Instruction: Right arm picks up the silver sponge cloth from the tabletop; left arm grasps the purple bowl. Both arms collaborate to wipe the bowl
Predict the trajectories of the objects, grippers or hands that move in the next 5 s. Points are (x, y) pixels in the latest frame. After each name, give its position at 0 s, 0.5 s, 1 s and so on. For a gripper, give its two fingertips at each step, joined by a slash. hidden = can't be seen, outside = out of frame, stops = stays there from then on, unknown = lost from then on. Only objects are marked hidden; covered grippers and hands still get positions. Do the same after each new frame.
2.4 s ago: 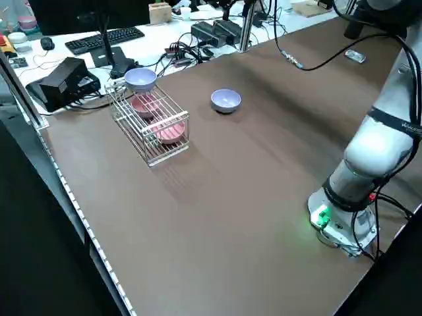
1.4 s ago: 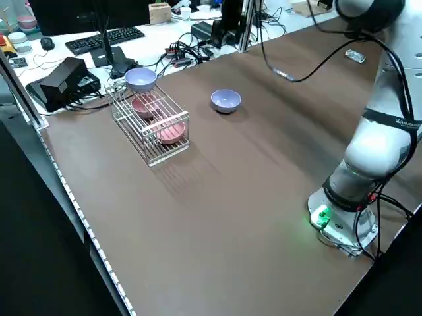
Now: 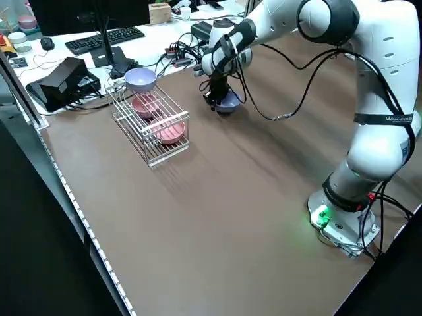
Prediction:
purple bowl: (226, 101) (249, 89) (272, 77) (295, 67) (305, 72) (313, 76) stops
silver sponge cloth: (355, 56) (355, 56) (356, 56) (356, 57) hidden hidden hidden (325, 54) (322, 64) (320, 72) (318, 75)
left gripper: (214, 109)/(220, 103) (238, 96)/(243, 91) (261, 83)/(266, 79) (284, 71)/(288, 68) (296, 77)/(300, 74) (306, 82)/(309, 79) stops
right gripper: (349, 52)/(363, 58) (350, 53)/(362, 58) (352, 54)/(361, 57) (352, 54)/(359, 57) (347, 49)/(353, 51) (341, 45)/(345, 47) (330, 47)/(335, 49) (322, 52)/(326, 53) (318, 62)/(323, 64) (316, 70)/(321, 71) (314, 73)/(319, 74)

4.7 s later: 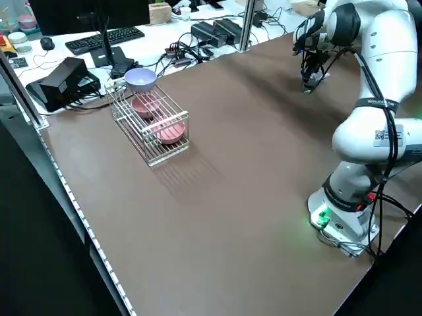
purple bowl: (313, 78) (312, 78) (312, 78) (312, 78) (313, 78) (312, 77) (312, 77) (290, 75) (267, 74) (240, 91) (230, 100)
silver sponge cloth: (320, 75) (317, 75) (315, 75) (316, 74) (320, 74) (325, 68) (330, 63) hidden hidden (352, 55) (352, 55)
left gripper: (305, 84)/(309, 80) (305, 84)/(308, 80) (304, 84)/(308, 80) (304, 84)/(308, 80) (305, 84)/(309, 80) (305, 83)/(308, 80) (305, 83)/(308, 80) (281, 80)/(284, 77) (257, 77)/(261, 74) (227, 94)/(231, 91) (213, 87)/(222, 84)
right gripper: (315, 72)/(320, 74) (313, 73)/(318, 74) (312, 72)/(316, 73) (312, 71)/(317, 72) (316, 72)/(320, 74) (320, 67)/(325, 68) (324, 61)/(329, 62) (337, 56)/(343, 58) (350, 52)/(356, 54) (349, 53)/(359, 56) (348, 48)/(360, 52)

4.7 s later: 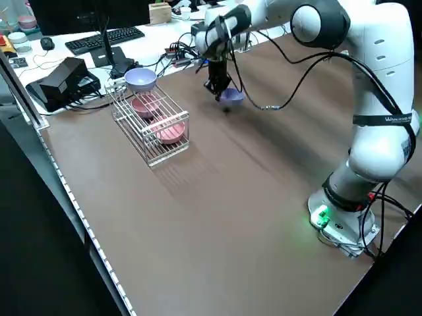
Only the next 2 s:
left gripper: (217, 101)/(221, 97) (211, 80)/(223, 77) (205, 59)/(225, 57) (215, 37)/(235, 34) (224, 18)/(243, 14)
right gripper: (348, 53)/(359, 57) (348, 46)/(360, 50) (347, 38)/(362, 42) (348, 38)/(359, 40) (349, 38)/(357, 39)

